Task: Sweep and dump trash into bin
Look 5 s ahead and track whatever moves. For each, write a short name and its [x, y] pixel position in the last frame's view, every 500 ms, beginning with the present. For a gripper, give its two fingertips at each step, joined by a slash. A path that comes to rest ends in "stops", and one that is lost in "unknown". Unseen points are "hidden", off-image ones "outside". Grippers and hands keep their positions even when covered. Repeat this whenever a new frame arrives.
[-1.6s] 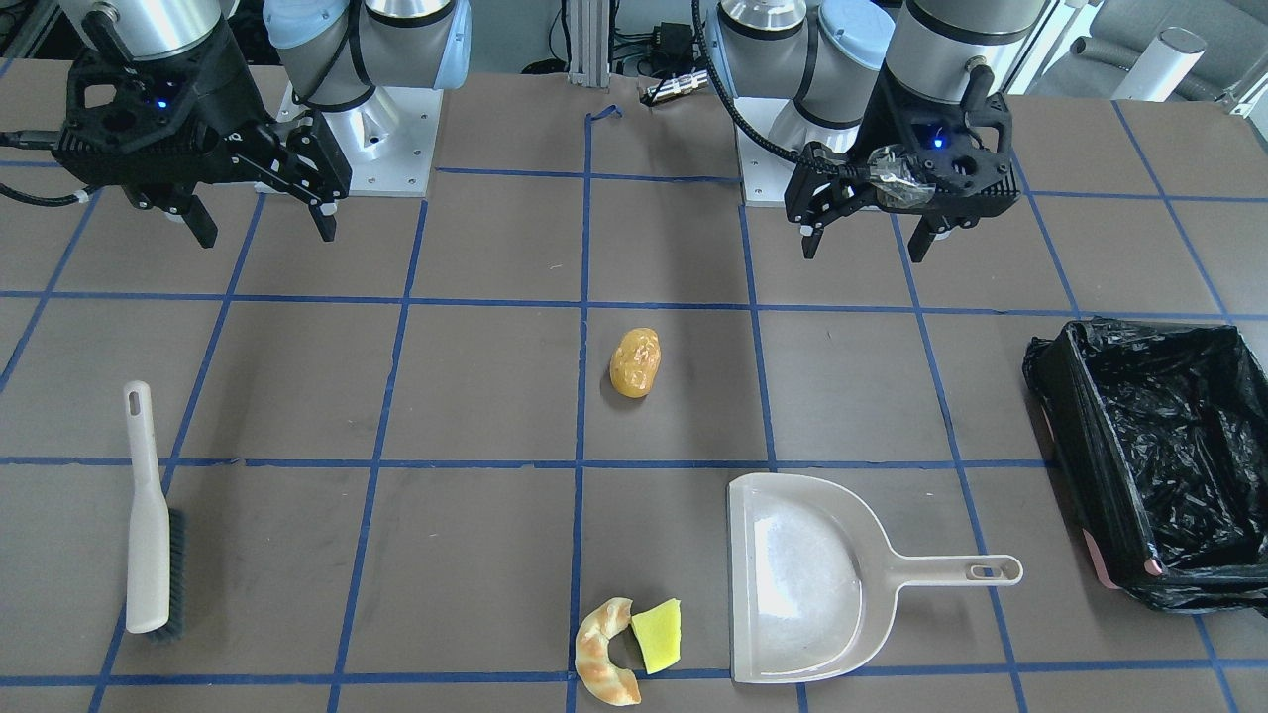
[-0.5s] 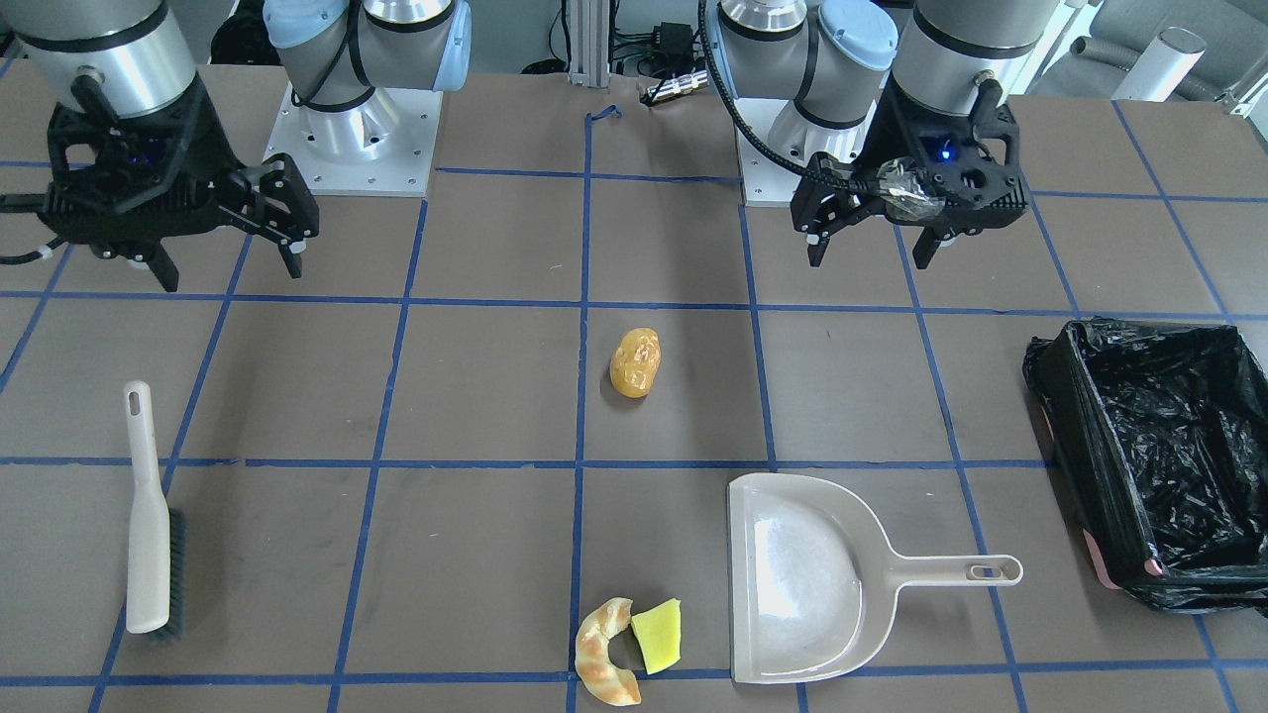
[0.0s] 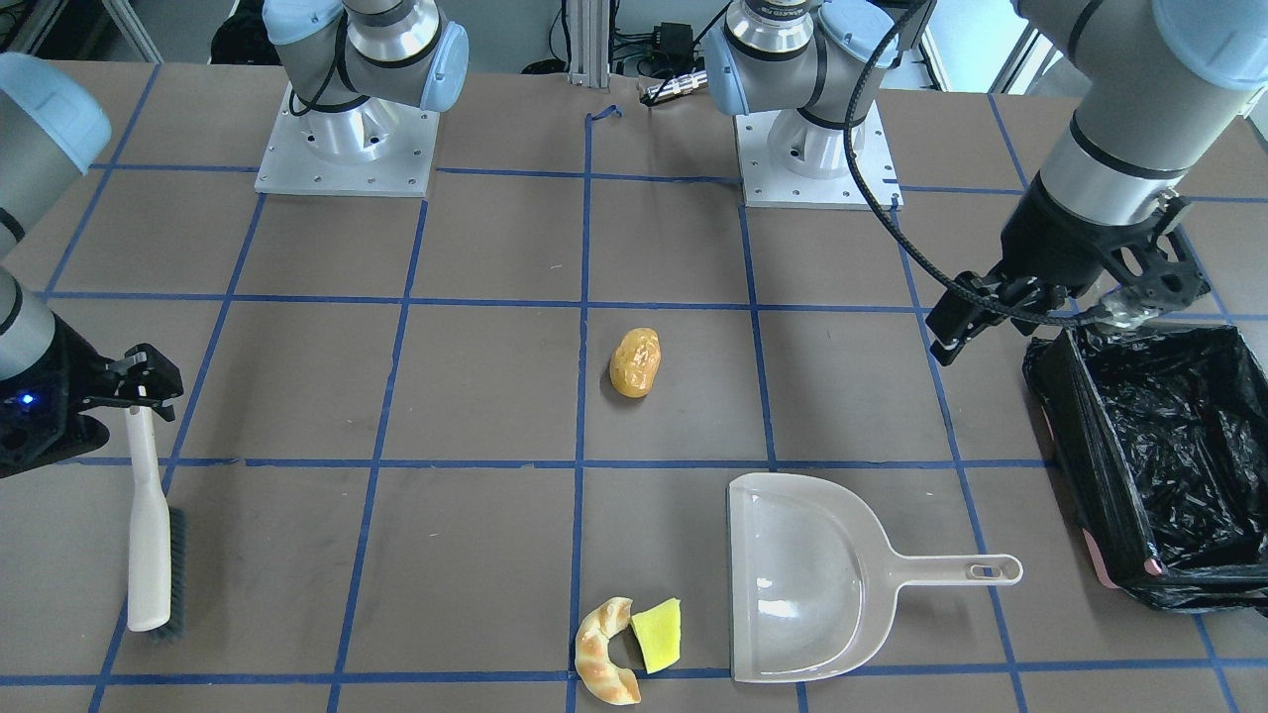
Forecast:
white hand brush: [151, 521] [151, 521] [151, 521] [161, 522] [174, 524] [187, 526] [265, 538] [355, 571] [401, 591] [441, 608] [482, 610]
beige dustpan: [828, 576] [828, 576] [828, 576] [828, 576] [828, 576] [828, 576] [830, 576] [828, 546] [832, 552] [837, 566] [842, 573]
robot's left gripper: [1012, 330]/[938, 358] [997, 388]/[960, 444] [979, 435]/[955, 501] [979, 499]/[962, 570] [974, 546]/[960, 619] [969, 551]/[959, 625] [968, 553]/[963, 618] [971, 567]/[969, 595] [972, 567]/[972, 595] [985, 560]/[990, 589] [996, 558]/[1001, 588]
robot's right gripper: [168, 415]/[72, 443] [176, 432]/[100, 459] [183, 421]/[127, 440] [157, 425]/[127, 435] [139, 417]/[114, 423] [189, 414]/[163, 417] [282, 417]/[256, 418] [375, 447]/[350, 447] [443, 480]/[419, 480] [485, 484]/[462, 481] [516, 483]/[493, 480]

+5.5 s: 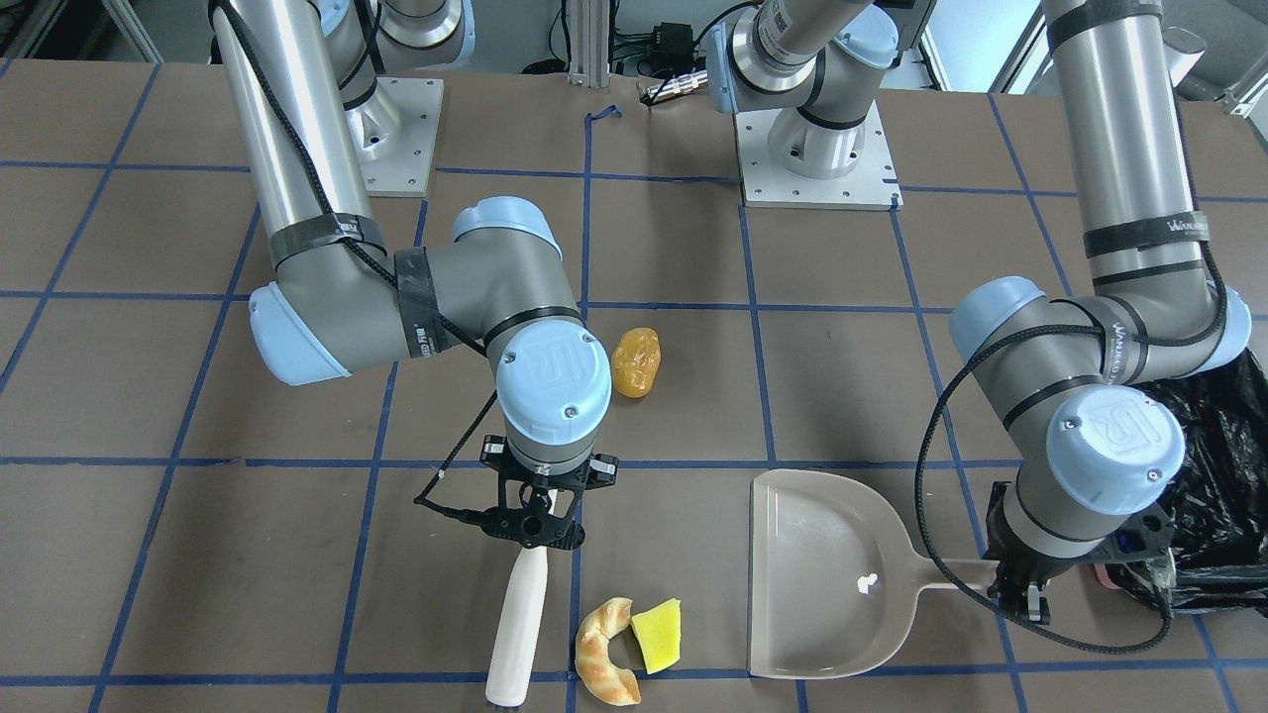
white hand brush: [523, 604] [569, 601] [615, 597] [661, 594] [698, 578] [735, 562] [760, 554] [773, 552] [755, 526] [668, 451] [591, 381]
beige dustpan: [848, 576] [848, 576] [848, 576] [848, 576] [848, 576] [848, 576] [848, 576] [848, 576] [846, 568] [840, 541] [832, 512]
curved croissant: [602, 652] [634, 651] [667, 650] [699, 650] [732, 643] [765, 635] [791, 624] [812, 609] [823, 590] [814, 562] [805, 534]
yellow sponge piece: [658, 634] [685, 637] [713, 640] [741, 644] [773, 647] [806, 650] [831, 637] [847, 609] [856, 582] [850, 556] [842, 528]
robot's left gripper: [991, 564]/[996, 593] [991, 566]/[996, 596] [992, 568]/[997, 597] [992, 568]/[997, 597] [993, 568]/[997, 597] [993, 568]/[997, 597] [993, 568]/[997, 597] [992, 567]/[996, 597] [991, 567]/[995, 596] [991, 557]/[994, 587] [971, 508]/[973, 536]
robot's right gripper: [559, 483]/[537, 479] [611, 488]/[589, 485] [639, 490]/[617, 488] [673, 480]/[652, 478] [710, 465]/[689, 464] [741, 448]/[721, 446] [772, 441]/[751, 440] [797, 435]/[776, 434] [772, 423]/[750, 422] [688, 360]/[666, 359] [603, 272]/[582, 271]

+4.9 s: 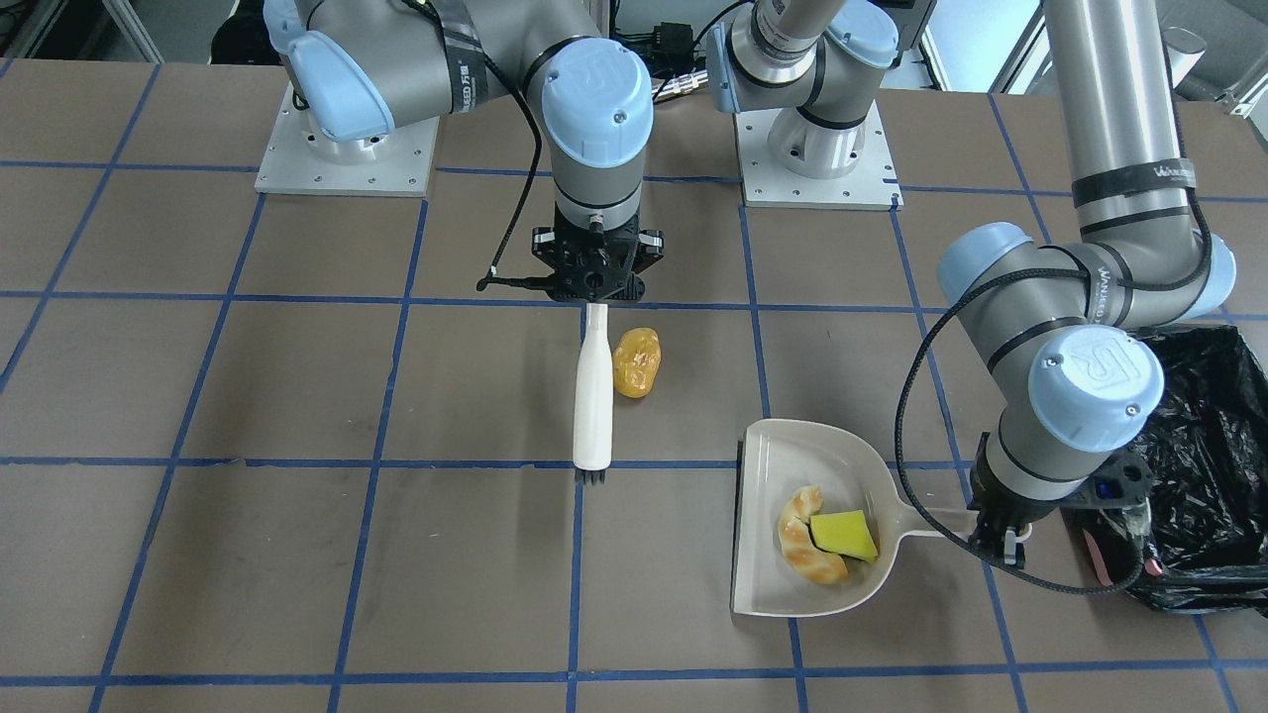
white hand brush: [592, 384] [583, 358] [573, 332] [563, 305] [569, 303] [575, 301] [589, 312] [604, 325] [632, 348] [668, 373] [705, 397]
beige dustpan: [834, 517] [820, 476] [807, 436] [793, 395] [798, 407] [803, 421] stops
orange-brown potato-shaped lump: [634, 362] [634, 362] [634, 362] [634, 362] [634, 362] [634, 362] [636, 362] [640, 362] [669, 374] [708, 387] [750, 398]
curved croissant: [806, 539] [793, 497] [779, 456] [765, 415] [774, 427] [784, 441] [786, 446] stops
yellow sponge piece: [844, 533] [830, 491] [815, 449] [801, 407] [809, 418] [818, 431] stops
robot's left gripper: [976, 516]/[978, 544] [952, 453]/[954, 479] [932, 401]/[934, 426] [915, 378]/[917, 402] [929, 384]/[932, 408] [933, 396]/[938, 420] stops
robot's right gripper: [610, 281]/[588, 280] [582, 229]/[561, 228] [583, 224]/[563, 220] [594, 218]/[575, 214] [603, 219]/[585, 214] [616, 221]/[599, 215] [627, 233]/[610, 227] [640, 249]/[622, 243] [666, 266]/[649, 261] [704, 290]/[686, 285] [738, 308]/[720, 304]

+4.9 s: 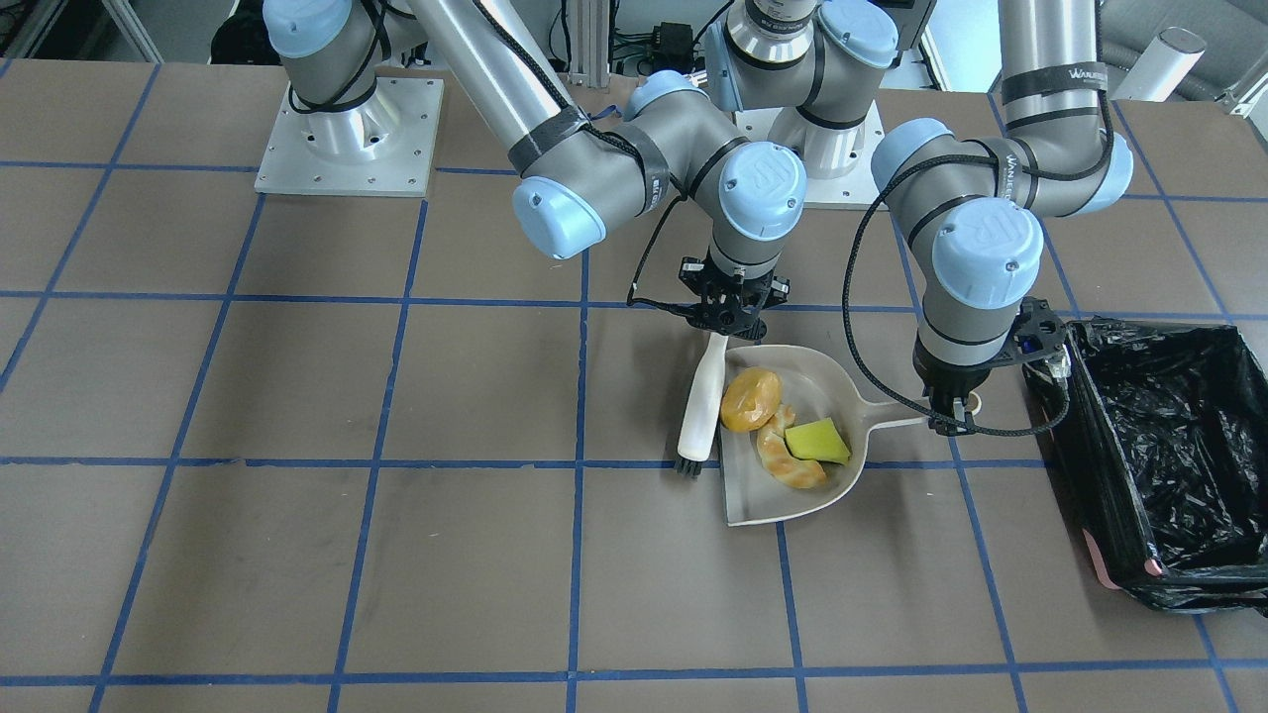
white hand brush: [703, 396] [715, 403] [717, 409] [699, 410] [682, 412] [601, 422] [505, 435] [407, 450] [267, 479] [169, 503] [142, 511]
beige dustpan: [802, 430] [805, 433] [805, 437] [803, 440] [801, 443] [789, 448] [820, 446] [862, 442] [930, 424] [1006, 403] [1074, 390]
orange-brown potato-shaped lump: [749, 398] [760, 400] [765, 402] [760, 401] [755, 400] [742, 402] [777, 396] [826, 388] [897, 369] [974, 351] [1041, 340]
curved croissant: [785, 452] [787, 458] [786, 463] [779, 468] [772, 473] [756, 478] [790, 479] [837, 478] [906, 460] [980, 438] [1042, 424]
yellow sponge piece: [816, 440] [821, 445] [822, 449] [818, 454] [813, 459] [799, 466] [833, 467] [880, 466] [950, 450] [1024, 432] [1087, 420]
robot's left gripper: [930, 401]/[936, 425] [933, 403]/[939, 427] [932, 406]/[937, 430] [929, 408]/[935, 432] [930, 410]/[936, 434] [922, 418]/[929, 442] [925, 424]/[933, 450] [986, 422]/[999, 449] [1067, 411]/[1080, 437] [1150, 404]/[1162, 429] [1245, 402]/[1255, 426]
robot's right gripper: [735, 307]/[717, 302] [748, 313]/[730, 309] [756, 323]/[737, 320] [737, 318]/[718, 315] [705, 314]/[685, 312] [629, 307]/[608, 305] [544, 317]/[522, 316] [456, 330]/[433, 328] [313, 369]/[288, 367] [179, 409]/[153, 408] [162, 415]/[137, 415]

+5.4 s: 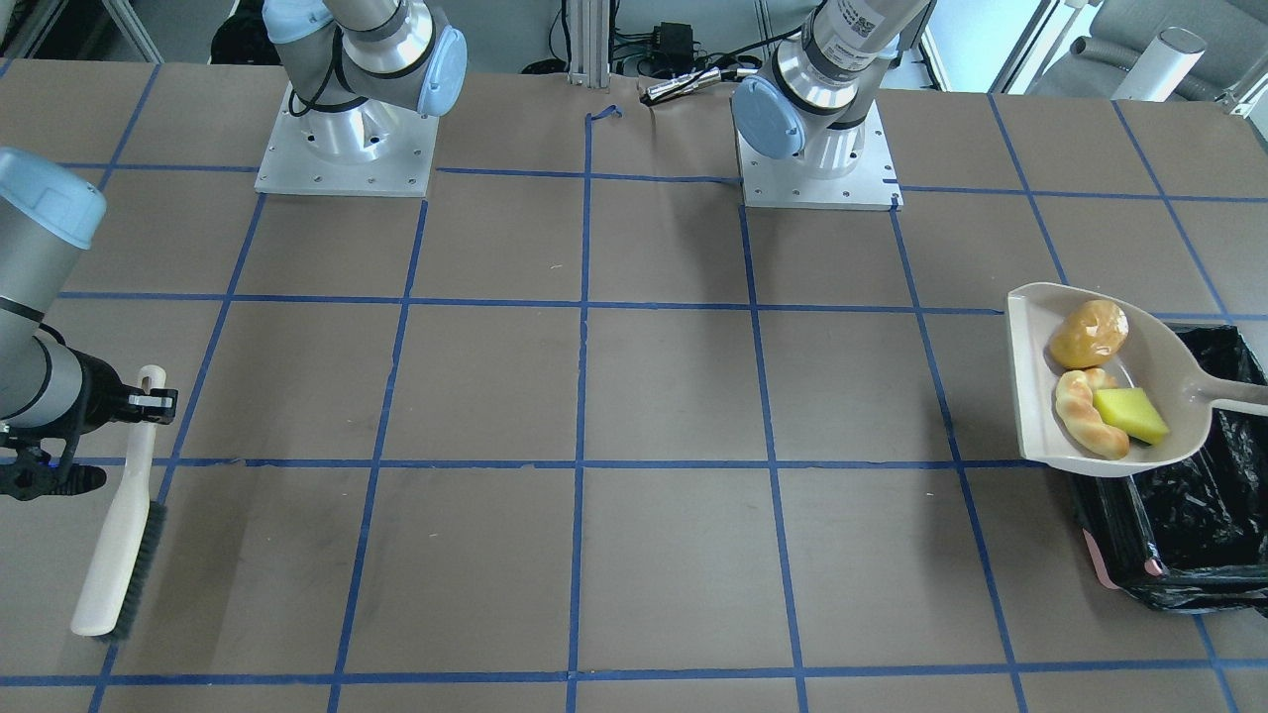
beige dustpan: [1121, 380] [1164, 388] [1206, 396] [1238, 405] [1254, 418] hidden hidden hidden hidden hidden hidden
orange-brown potato-shaped lump: [1088, 333] [1141, 342] [1194, 352] [1234, 359] [1166, 378] [1121, 394] [1118, 404] [1115, 414] stops
curved croissant: [1086, 414] [1133, 420] [1180, 425] [1224, 432] [1250, 435] [1236, 439] [1200, 443] [1164, 448] [1149, 450] [1149, 450] hidden
yellow sponge piece: [1131, 412] [1177, 419] [1223, 426] [1257, 427] hidden hidden hidden hidden hidden hidden hidden
robot's right gripper: [168, 414]/[144, 413] [173, 413]/[150, 412] [166, 416]/[143, 415] [158, 431]/[86, 427] [150, 429]/[60, 423] [104, 378]/outside [155, 289]/[36, 285] [324, 243]/[206, 239] [382, 238]/[268, 242] [388, 233]/[276, 238] [385, 233]/[274, 232]

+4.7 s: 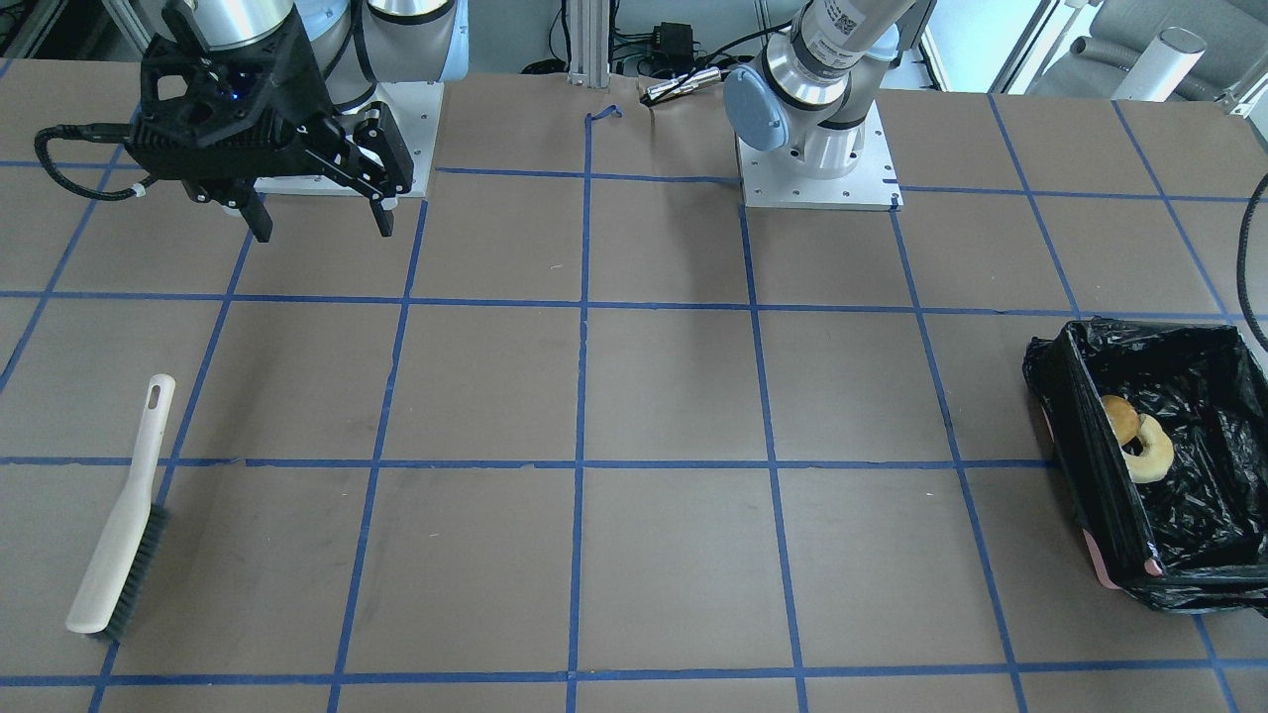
beige dustpan: hidden hidden hidden [1218, 424] [1121, 387] [1016, 416] [925, 456] [885, 498] [858, 532] [842, 561] [828, 586]
robot's left gripper: outside outside outside outside outside [1215, 434]/[1210, 463] [1104, 469]/[1104, 499] [1038, 509]/[1040, 539] [1007, 554]/[1010, 584] [979, 576]/[984, 606] [975, 577]/[980, 607]

